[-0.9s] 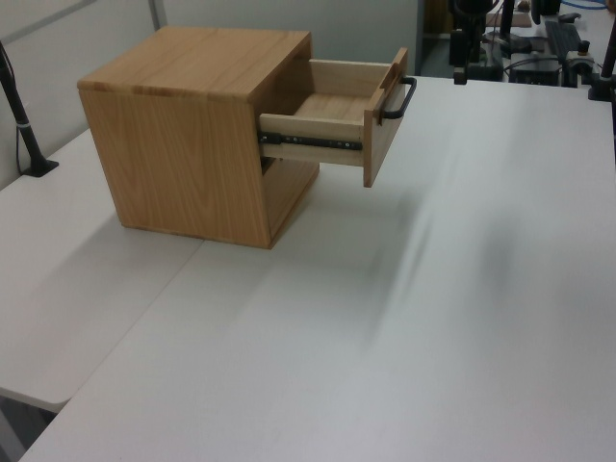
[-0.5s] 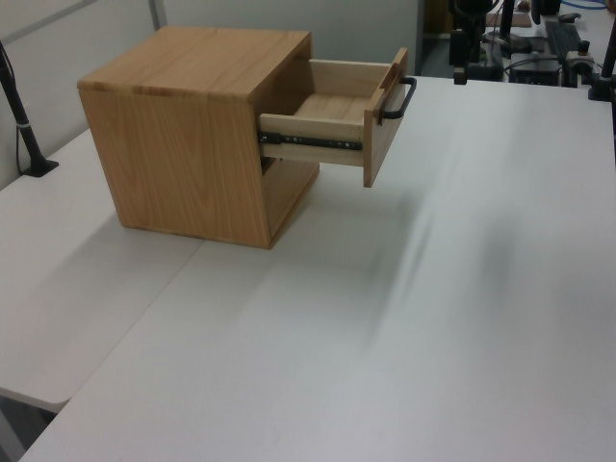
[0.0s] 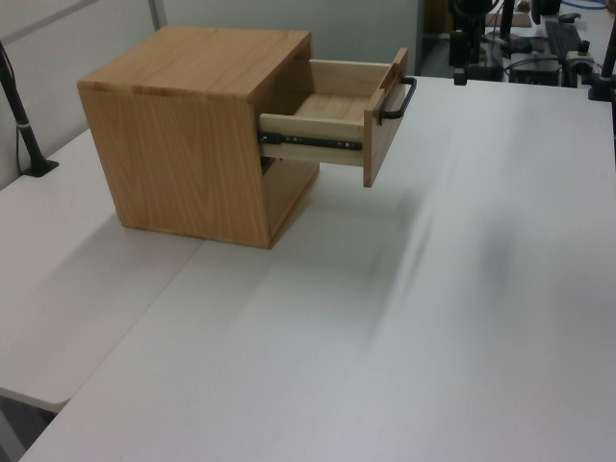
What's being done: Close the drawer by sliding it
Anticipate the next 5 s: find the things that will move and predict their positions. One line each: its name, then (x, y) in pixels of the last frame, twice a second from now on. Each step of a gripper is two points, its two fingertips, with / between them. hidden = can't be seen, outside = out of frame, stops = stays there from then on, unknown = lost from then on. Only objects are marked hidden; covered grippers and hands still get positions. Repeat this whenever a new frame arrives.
wooden drawer with black handle: (337, 114) (337, 114) (337, 114) (337, 114) (327, 113) (293, 110) (253, 106) (235, 105) stops
gripper: (473, 65)/(461, 85) (459, 86)/(456, 91) (437, 116)/(437, 116) (421, 130)/(421, 130) (406, 135)/(406, 135) (372, 124)/(371, 124) (322, 118)/(322, 118) (301, 106)/(301, 107) (306, 113)/(306, 113) (376, 120)/(375, 121) (445, 80)/(445, 80)

